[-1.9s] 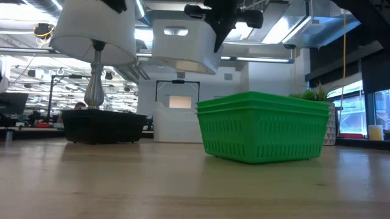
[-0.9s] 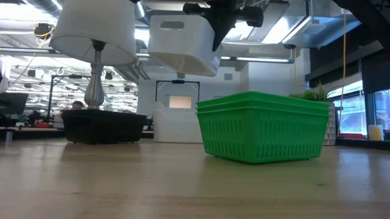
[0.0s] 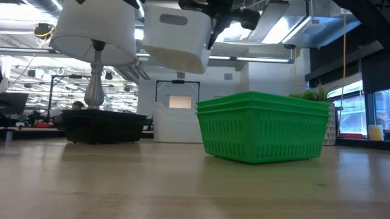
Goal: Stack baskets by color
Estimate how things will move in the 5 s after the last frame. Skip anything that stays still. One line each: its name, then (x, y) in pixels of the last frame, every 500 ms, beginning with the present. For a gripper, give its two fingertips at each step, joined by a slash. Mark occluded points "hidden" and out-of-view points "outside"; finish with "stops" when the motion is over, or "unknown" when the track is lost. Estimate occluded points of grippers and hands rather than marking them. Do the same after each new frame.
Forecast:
white plastic basket: (177, 40) (179, 35) (186, 38) (185, 37) (185, 36) (186, 36) (185, 35) (180, 30) (181, 26) (178, 27) (175, 28)
left gripper: (138, 9)/(145, 3) (140, 15)/(150, 11) (138, 12)/(151, 9) (139, 29)/(153, 26) (141, 43)/(155, 39) (145, 47)/(156, 43) (145, 47)/(153, 44) (143, 44)/(147, 42) (143, 38)/(147, 36) (139, 35)/(142, 34) (132, 34)/(136, 32)
right gripper: (208, 50)/(206, 48) (208, 45)/(205, 44) (213, 46)/(210, 45) (212, 45)/(209, 44) (212, 45)/(209, 44) (212, 45)/(209, 44) (212, 44)/(208, 43) (209, 42)/(205, 41) (210, 38)/(207, 37) (212, 39)/(205, 37) (214, 41)/(202, 38)

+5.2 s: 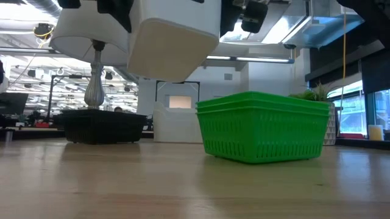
white plastic basket: (174, 29) (162, 32) (159, 37) (179, 60) (185, 83) (182, 83) (178, 85) (174, 89) (172, 95) (171, 100) (170, 106)
stack of white plastic baskets: (184, 122) (184, 122) (184, 122) (184, 122) (183, 122) (180, 122) (177, 122) (174, 122) stops
left gripper: (130, 33)/(133, 32) (121, 38)/(124, 37) (128, 45)/(131, 44) (170, 65)/(172, 63) (188, 86)/(191, 84) (186, 86)/(188, 85) (182, 87)/(185, 85) (177, 90)/(180, 89) (175, 94)/(177, 93) (175, 94)/(177, 92) (200, 61)/(203, 60)

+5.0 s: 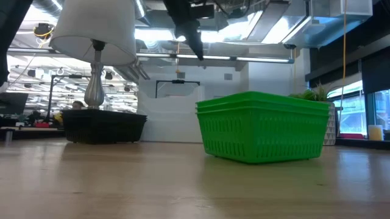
white plastic basket: (170, 106) (170, 108) (168, 112) (165, 113) stops
left gripper: (200, 61)/(203, 60) (205, 79)/(207, 78) (201, 74)/(204, 72) (194, 42)/(196, 40) outside outside outside outside outside (84, 8)/(82, 4) (87, 21)/(85, 17)
right gripper: outside outside outside outside outside outside outside outside outside (319, 15)/(321, 11) (317, 25)/(319, 22)

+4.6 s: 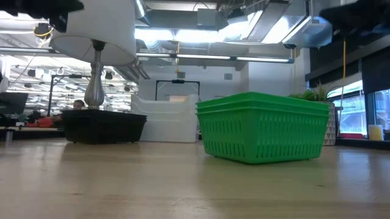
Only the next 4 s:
left gripper: (84, 8)/(82, 4) (88, 24)/(86, 20) (92, 40)/(90, 37) (94, 49)/(92, 46) stops
right gripper: (319, 15)/(321, 11) (316, 28)/(318, 24) (314, 41)/(316, 38) (313, 49)/(314, 46) stops

